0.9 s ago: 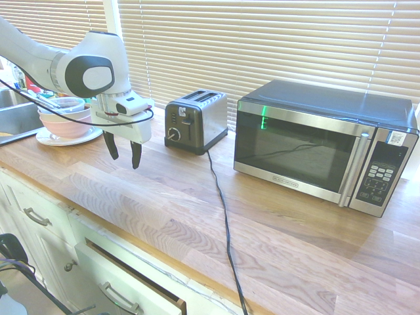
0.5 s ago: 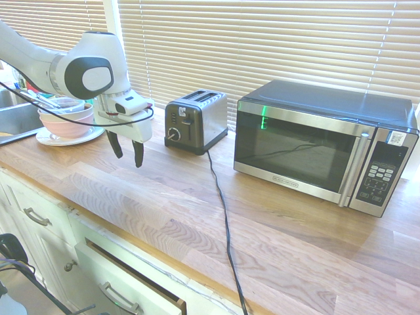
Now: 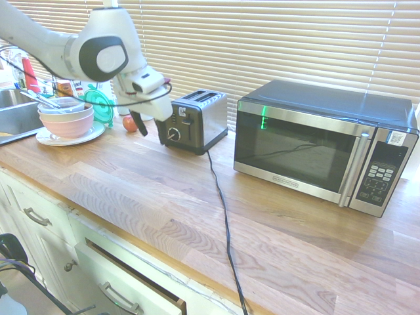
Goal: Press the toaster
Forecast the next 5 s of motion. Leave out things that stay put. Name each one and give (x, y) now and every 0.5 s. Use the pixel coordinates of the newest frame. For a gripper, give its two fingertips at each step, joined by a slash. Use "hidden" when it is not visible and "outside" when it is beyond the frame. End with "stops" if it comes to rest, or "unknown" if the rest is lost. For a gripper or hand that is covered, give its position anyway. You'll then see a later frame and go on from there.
gripper: (164, 141)/(147, 133) (185, 126)/(168, 121) (196, 120)/(179, 115) (194, 119)/(177, 114) (192, 119)/(179, 115) (187, 116)/(181, 114) (184, 117)/(184, 117) (184, 120)/(184, 120) (184, 119)/(184, 119) (190, 113)/(190, 113) (188, 124)/(188, 124)

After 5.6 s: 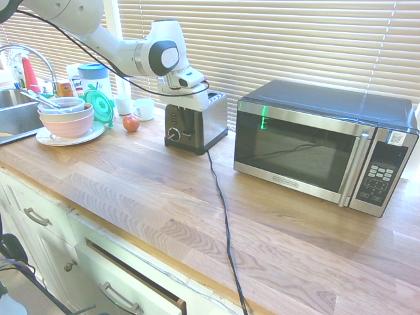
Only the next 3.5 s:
gripper: (188, 128)/(188, 128) (188, 129)/(188, 129) (187, 133)/(187, 133) (187, 133)/(187, 133) (187, 130)/(187, 130) (196, 112)/(196, 112) (147, 133)/(147, 133) (138, 142)/(138, 142)

